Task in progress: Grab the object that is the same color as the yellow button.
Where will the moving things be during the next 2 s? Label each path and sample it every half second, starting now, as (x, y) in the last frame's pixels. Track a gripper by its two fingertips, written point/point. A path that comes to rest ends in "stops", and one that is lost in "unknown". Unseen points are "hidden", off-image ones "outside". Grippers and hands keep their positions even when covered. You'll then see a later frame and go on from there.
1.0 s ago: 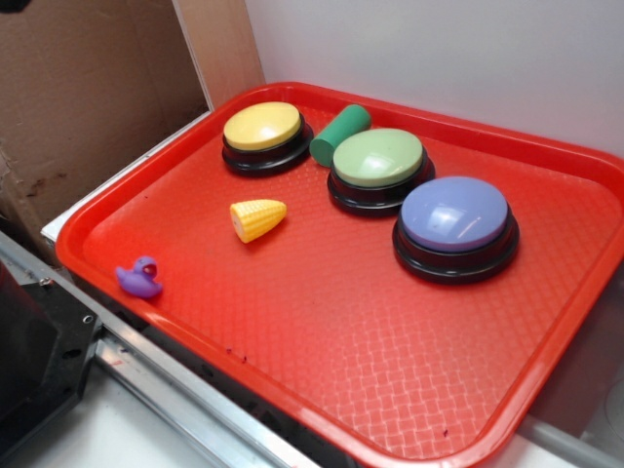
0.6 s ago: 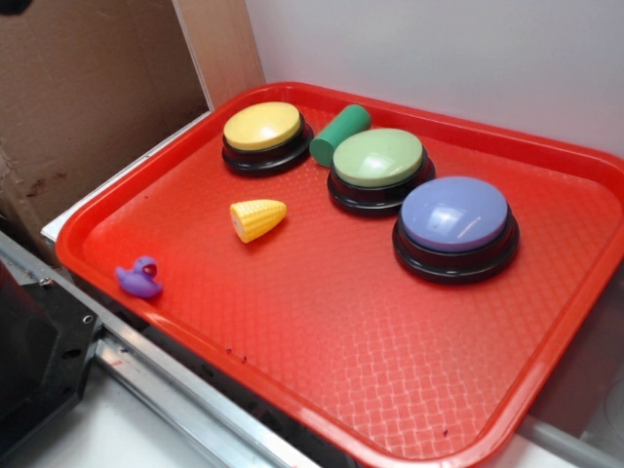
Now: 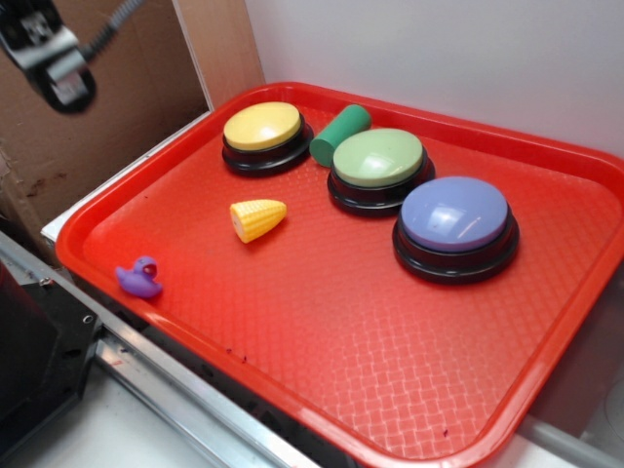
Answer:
yellow toy corn: (256, 219) (256, 219) (256, 219) (252, 219) (222, 191)
robot's right gripper: (57, 65)/(93, 94) (174, 151)/(210, 191) (234, 193)/(267, 236) (252, 210)/(277, 242) (222, 189)/(248, 215)

